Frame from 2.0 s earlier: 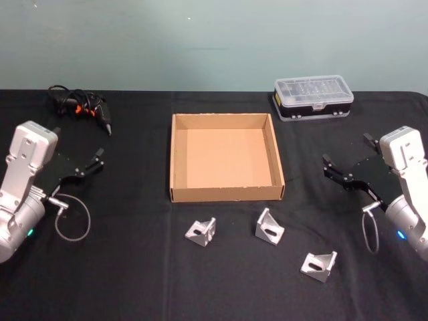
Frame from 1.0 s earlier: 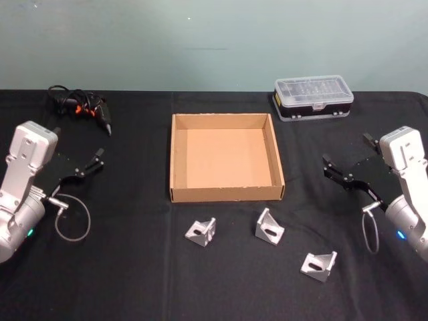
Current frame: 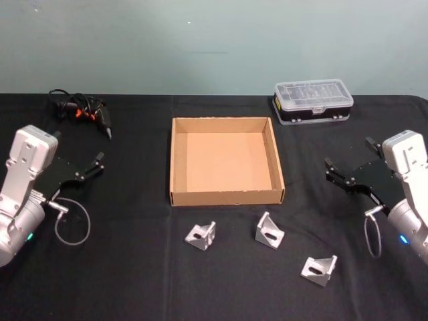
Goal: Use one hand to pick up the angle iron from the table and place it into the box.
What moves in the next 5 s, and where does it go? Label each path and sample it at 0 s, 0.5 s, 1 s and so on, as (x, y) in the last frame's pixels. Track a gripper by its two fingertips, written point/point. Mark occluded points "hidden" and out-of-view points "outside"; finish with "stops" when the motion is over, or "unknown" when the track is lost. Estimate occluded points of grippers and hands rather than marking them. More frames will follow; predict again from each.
robot's right gripper: (329, 159)/(368, 139) (346, 149)/(386, 128) (350, 178)/(385, 153) (344, 235)/(370, 205) (341, 268)/(361, 233) (334, 285)/(351, 246) (324, 292)/(340, 253) (321, 289)/(337, 251) (319, 286)/(334, 249) (322, 278)/(334, 253) (325, 272)/(333, 256)

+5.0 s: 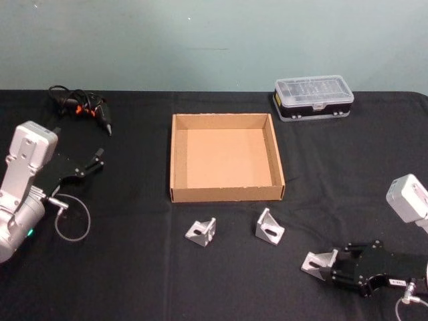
silver angle iron: (320, 264) (321, 231) (298, 182) (265, 161) (256, 160) (253, 163) (251, 171) stops
robot's right gripper: (325, 272)/(333, 256) (327, 248)/(336, 232) (300, 181)/(313, 168) (262, 162)/(274, 149) (253, 162)/(264, 149) (253, 167)/(264, 154) (253, 168)/(271, 148) (260, 162)/(285, 136) (278, 170)/(304, 141) (283, 214)/(305, 179) (276, 248)/(296, 212)

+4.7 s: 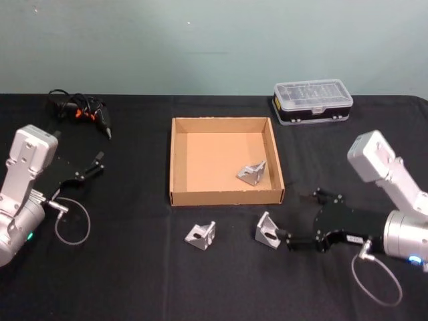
silver angle iron: (269, 229) (269, 229) (269, 229) (267, 229) (265, 230) (265, 230) (265, 229) (266, 231) (259, 217) (247, 193) (235, 168)
robot's right gripper: (280, 231)/(301, 195) (274, 246)/(294, 212) (267, 237)/(288, 204) (261, 227)/(283, 196) (256, 227)/(278, 196) (256, 230)/(277, 199) (252, 236)/(273, 205) (254, 231)/(268, 211) (256, 228)/(267, 213) (255, 197)/(267, 181) (227, 161)/(240, 147)

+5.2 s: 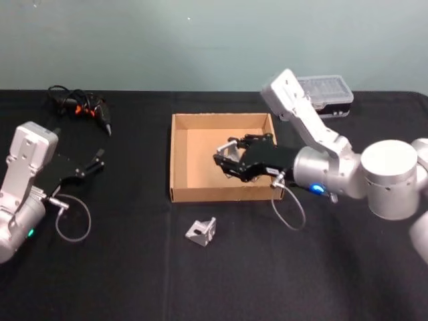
silver angle iron: (230, 159) (221, 159) (220, 164) (222, 170) (223, 174) stops
robot's right gripper: (218, 160)/(230, 145) (209, 159)/(220, 146) (209, 165)/(220, 151) (210, 169)/(225, 151) (211, 162)/(236, 136) (228, 156)/(255, 128) (222, 196)/(248, 161) (213, 240)/(238, 205) (207, 244)/(234, 213) (201, 243)/(228, 214) (194, 241)/(221, 211)

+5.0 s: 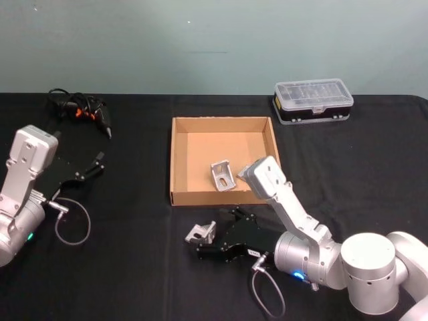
silver angle iron: (201, 233) (201, 235) (210, 217) (218, 198) (239, 166) (259, 136) (251, 139) (243, 143) (242, 149) (241, 155) (241, 155)
robot's right gripper: (194, 241)/(221, 211) (193, 241)/(214, 216) (196, 236)/(208, 222) (201, 223)/(213, 209) (237, 167)/(251, 155) (257, 131)/(271, 122) (244, 135)/(257, 125) (236, 143)/(249, 134) (236, 149)/(247, 139) (235, 151)/(253, 135) (236, 140)/(264, 117)

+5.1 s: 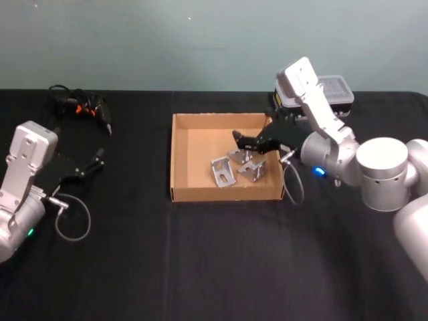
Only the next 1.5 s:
robot's right gripper: (236, 137)/(266, 113) (264, 130)/(298, 104) (301, 140)/(340, 115) (298, 139)/(337, 113)

